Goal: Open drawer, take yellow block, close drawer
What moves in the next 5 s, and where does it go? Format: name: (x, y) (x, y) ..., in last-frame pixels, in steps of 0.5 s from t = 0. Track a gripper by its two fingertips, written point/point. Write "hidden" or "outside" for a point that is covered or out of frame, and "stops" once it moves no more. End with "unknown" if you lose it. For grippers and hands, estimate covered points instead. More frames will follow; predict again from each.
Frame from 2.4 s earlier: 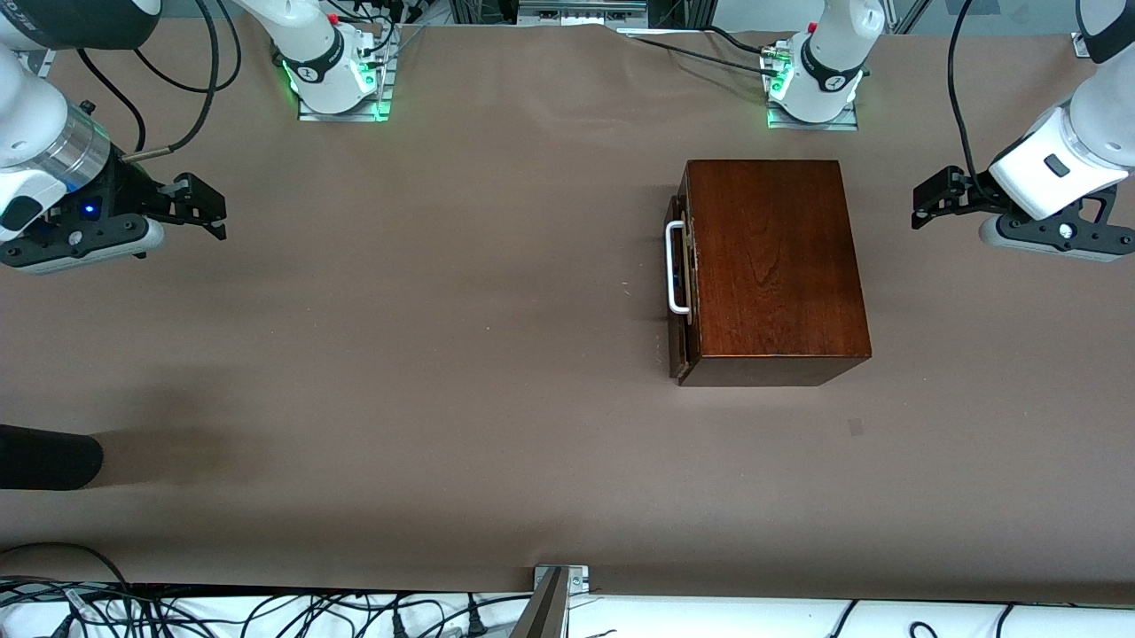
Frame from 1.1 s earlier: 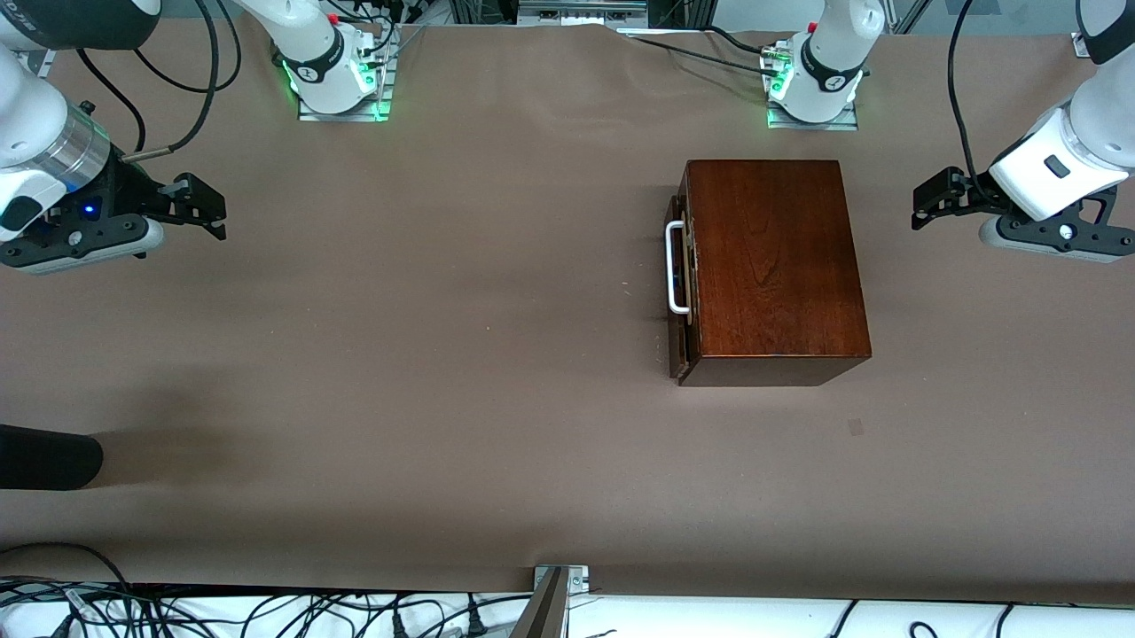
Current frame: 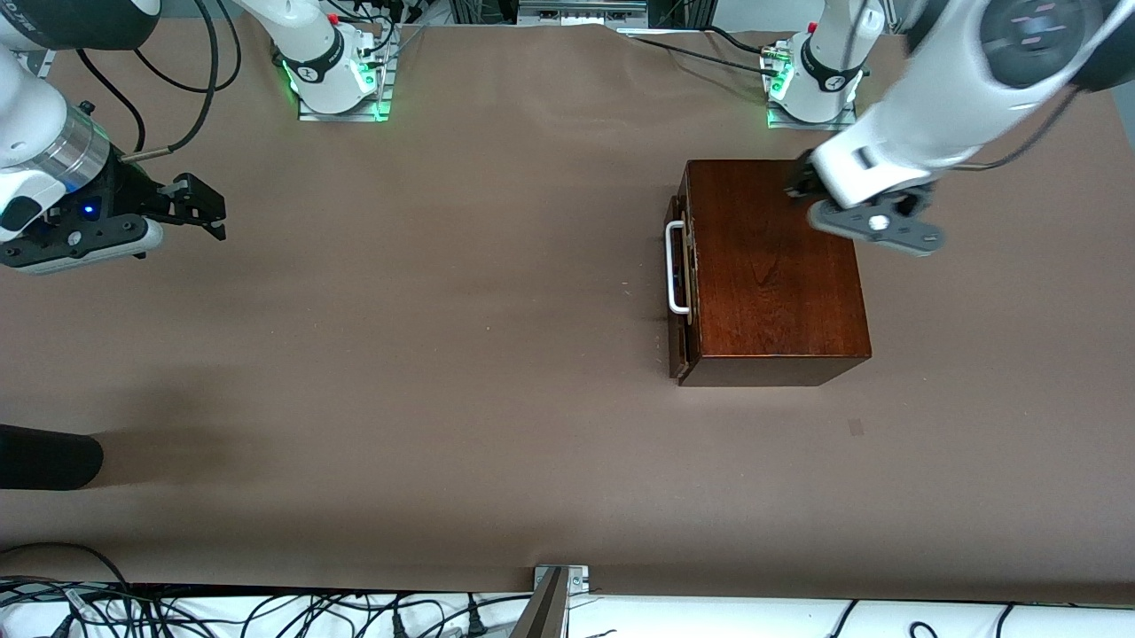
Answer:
wooden drawer with white handle: (757, 269) (757, 269) (757, 269) (757, 269) (757, 269) (749, 269) (733, 269) (712, 269) stops
yellow block: hidden hidden hidden hidden hidden hidden (686, 243) (669, 243) stops
robot's left gripper: (799, 196)/(866, 214) (685, 228)/(747, 231) (642, 254)/(697, 252) (632, 246)/(682, 240) (632, 252)/(679, 246) (618, 258)/(665, 254) (606, 263)/(653, 258) (571, 264)/(619, 260) (571, 264)/(619, 260) (566, 259)/(615, 253) (588, 228)/(647, 223)

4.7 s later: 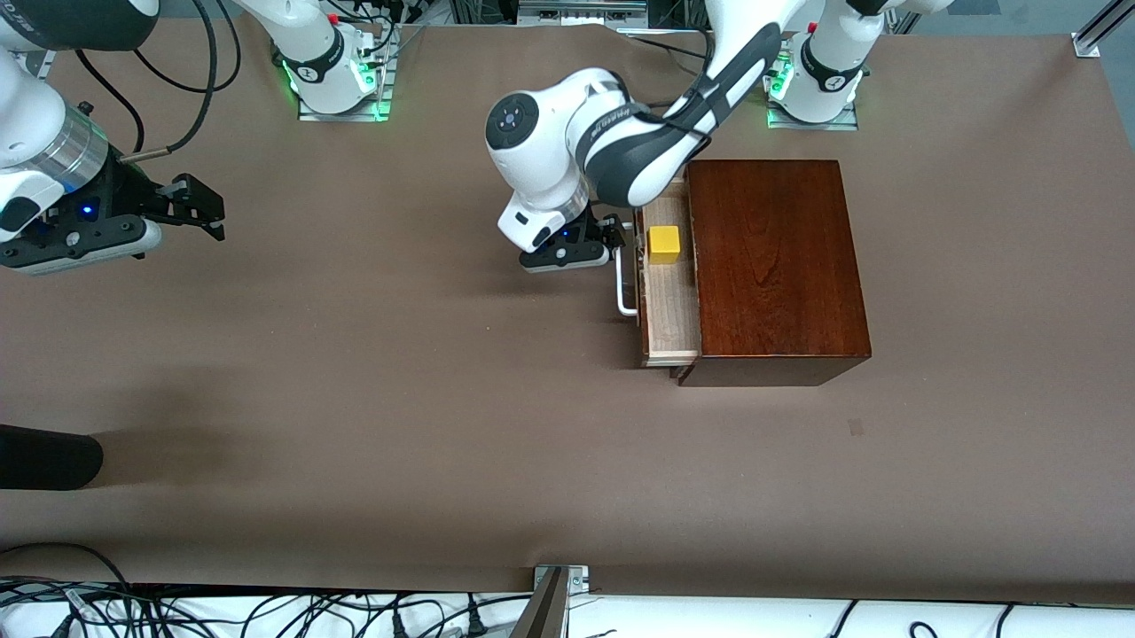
robot's left gripper: (564, 253)/(614, 247) (638, 219)/(703, 213) (826, 238)/(899, 244) (923, 242)/(996, 245) (926, 227)/(997, 230) stops
robot's right gripper: (146, 253)/(219, 236) (146, 253)/(218, 236) (148, 253)/(221, 236) (260, 238)/(325, 209) (495, 219)/(535, 176) (632, 226)/(651, 179) (655, 236)/(662, 191) (662, 252)/(667, 209) (665, 254)/(667, 212) (661, 255)/(662, 225) (664, 245)/(663, 219)

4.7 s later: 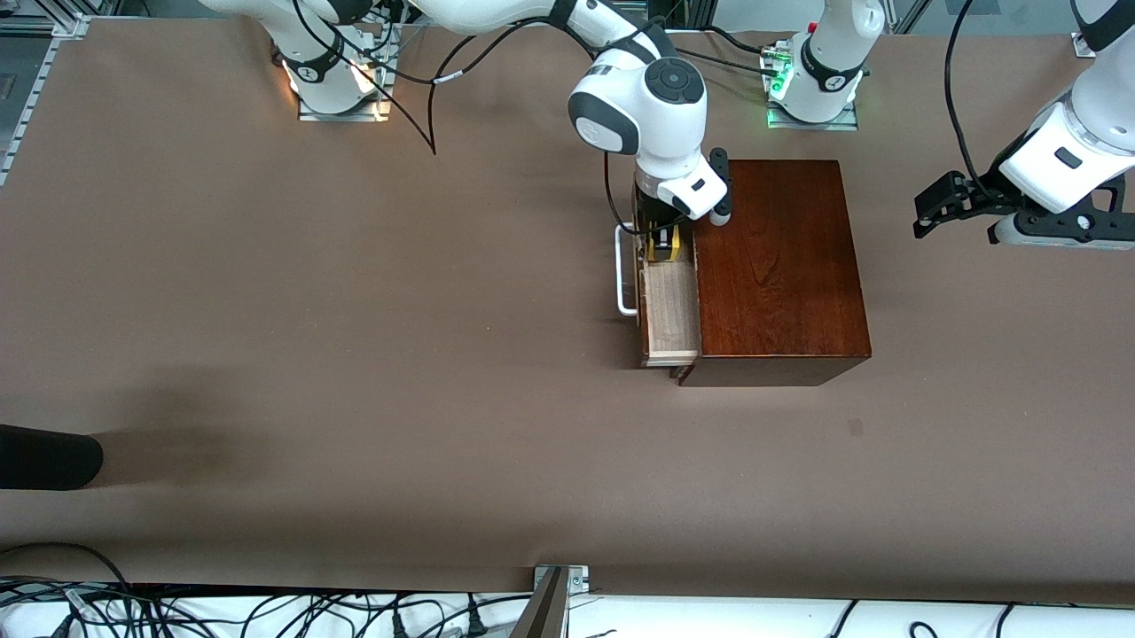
wooden drawer with white handle: (708, 269) (708, 269) (708, 269) (708, 269) (708, 269) (708, 269) (739, 269) (757, 269) stops
yellow block: (663, 243) (655, 204) (505, 253) (361, 294) (305, 311) (313, 320) stops
robot's left gripper: (923, 226)/(994, 230) (915, 224)/(986, 230) (857, 198)/(920, 227) (726, 179)/(761, 230) (610, 195)/(622, 251) (582, 219)/(579, 270) (621, 232)/(621, 282) (667, 235)/(669, 286) (672, 239)/(676, 291) (793, 246)/(820, 306) (914, 288)/(973, 340)
robot's right gripper: (661, 255)/(661, 230) (656, 220)/(657, 192) (531, 255)/(548, 223) (304, 305)/(337, 282) (286, 312)/(314, 302) (302, 316)/(329, 312) (304, 323)/(330, 321) (259, 343)/(308, 337) (169, 282)/(233, 276) (137, 257)/(206, 250) (146, 264)/(214, 255)

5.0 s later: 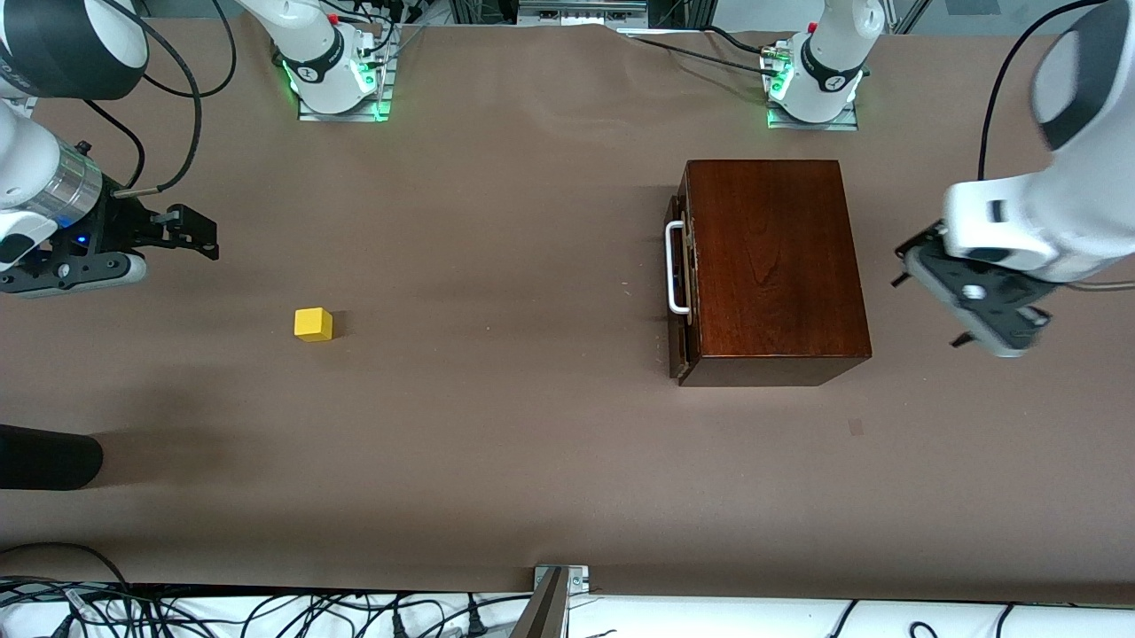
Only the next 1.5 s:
robot's left gripper: (910, 285)/(966, 339) (937, 239)/(1010, 257) (937, 216)/(1007, 220) (936, 216)/(1006, 219)

